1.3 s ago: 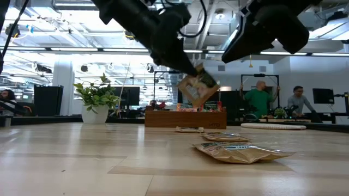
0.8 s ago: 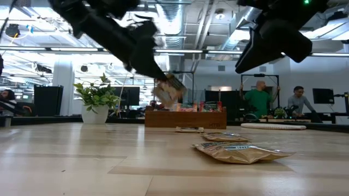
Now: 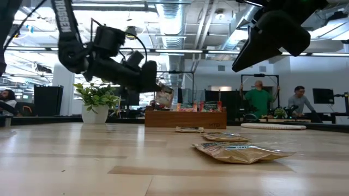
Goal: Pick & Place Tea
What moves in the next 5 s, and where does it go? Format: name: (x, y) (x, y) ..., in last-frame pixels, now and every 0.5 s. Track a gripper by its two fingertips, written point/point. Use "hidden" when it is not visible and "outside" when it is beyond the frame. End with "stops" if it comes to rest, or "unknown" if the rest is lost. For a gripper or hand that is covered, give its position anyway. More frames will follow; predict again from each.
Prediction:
brown tea packet: (165, 96) (164, 101) (163, 105) (162, 110) (162, 113) (162, 116) stops
robot's left gripper: (160, 89)/(160, 89) (160, 99)/(160, 99) (158, 103)/(158, 103) (158, 104)/(158, 104) (156, 100)/(162, 100) (161, 82)/(166, 82) (171, 91)/(173, 88) (156, 108)/(159, 108) (135, 107)/(137, 106) (125, 99)/(125, 97) (124, 99)/(125, 97)
robot's right gripper: (234, 70)/(234, 68) (235, 72)/(235, 69) (235, 72)/(235, 69) (235, 71)/(234, 69) (235, 71)/(234, 69) (235, 72)/(234, 69) (235, 72)/(234, 69) (212, 91)/(213, 90) (200, 113)/(202, 112) (196, 126)/(198, 125) (198, 130)/(200, 128)

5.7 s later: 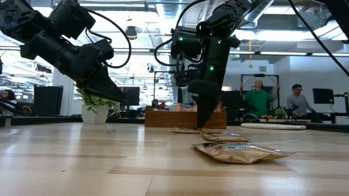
robot's right gripper: (200, 128)/(201, 127) (196, 138)/(198, 137) (198, 139)/(199, 138) (204, 134)/(204, 134) (193, 118)/(193, 118) (198, 124)/(197, 122) (193, 126)/(191, 123) (194, 137)/(193, 135) (195, 135)/(195, 134) (194, 131)/(194, 129) (191, 125)/(191, 123)

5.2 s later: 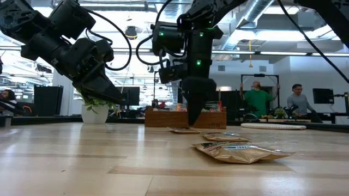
brown tea packet: (184, 130) (185, 130) (182, 125) (179, 120) (172, 108) (156, 81) (156, 81) (155, 84) (154, 83) (155, 88) (157, 88)
robot's left gripper: (122, 101)/(122, 97) (122, 102)/(121, 98) (121, 102)/(121, 99) (122, 102)/(122, 98) (136, 80)/(136, 73) (150, 70)/(151, 61) (160, 75)/(163, 67) (160, 75)/(161, 74) stops
robot's right gripper: (191, 124)/(190, 123) (191, 131)/(190, 129) (195, 137)/(195, 136) (195, 132)/(195, 132) (182, 100)/(182, 100) (168, 78)/(168, 78) (170, 79)/(170, 79) (169, 78)/(169, 78) (169, 78)/(169, 78) (174, 81)/(174, 80) (200, 90)/(199, 85)

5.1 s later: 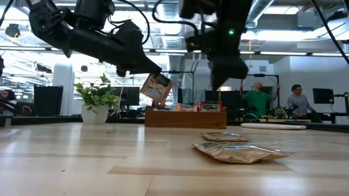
brown tea packet: (157, 88) (162, 88) (163, 95) (163, 103) (163, 107) (163, 107) (163, 107) (163, 106) (163, 108) (163, 109) (163, 113)
robot's left gripper: (161, 70)/(161, 70) (162, 73)/(162, 73) (168, 85)/(168, 85) (163, 94)/(163, 94) (162, 93)/(162, 93) (162, 94)/(162, 94) (163, 92)/(163, 92) (164, 93)/(164, 93) (163, 93)/(166, 93) (165, 101)/(167, 100) (167, 106)/(170, 107)
robot's right gripper: (212, 90)/(211, 86) (230, 83)/(229, 78) (230, 82)/(229, 77) (230, 82)/(229, 77) (230, 82)/(229, 78) stops

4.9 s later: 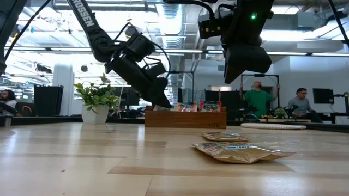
brown tea packet: (225, 137) (225, 137) (225, 137) (225, 137) (225, 137) (225, 137) (223, 137) (210, 135) (187, 133) (173, 132) (173, 132)
robot's left gripper: (167, 105)/(170, 106) (167, 96)/(170, 98) (151, 88)/(153, 86) (188, 89)/(191, 86) (213, 108)/(216, 108) (208, 113)/(211, 112) (213, 130)/(217, 129) (179, 141)/(182, 143) (170, 114)/(172, 115) (178, 110)/(179, 113) (170, 115)/(172, 118)
robot's right gripper: (227, 83)/(226, 78) (227, 83)/(227, 78) (241, 81)/(240, 76) (277, 64)/(274, 59) (319, 48)/(315, 48) (309, 55)/(305, 58) (293, 55)/(290, 58) (290, 52)/(287, 56) (289, 50)/(286, 54) stops

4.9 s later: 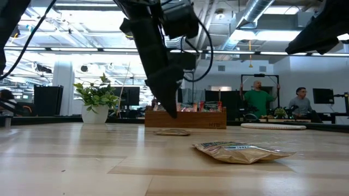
brown tea packet: (173, 132) (174, 132) (175, 131) (176, 131) (176, 130) (165, 131) (164, 131) (162, 131) (163, 131) stops
robot's left gripper: (172, 113)/(175, 117) (168, 119)/(169, 122) (171, 128)/(173, 132) (169, 133)/(169, 136) (168, 134)/(168, 134) (167, 129)/(167, 129) (166, 127)/(166, 127) (165, 116)/(165, 116) (165, 116)/(165, 118) (163, 126)/(162, 129) (159, 138)/(159, 139)

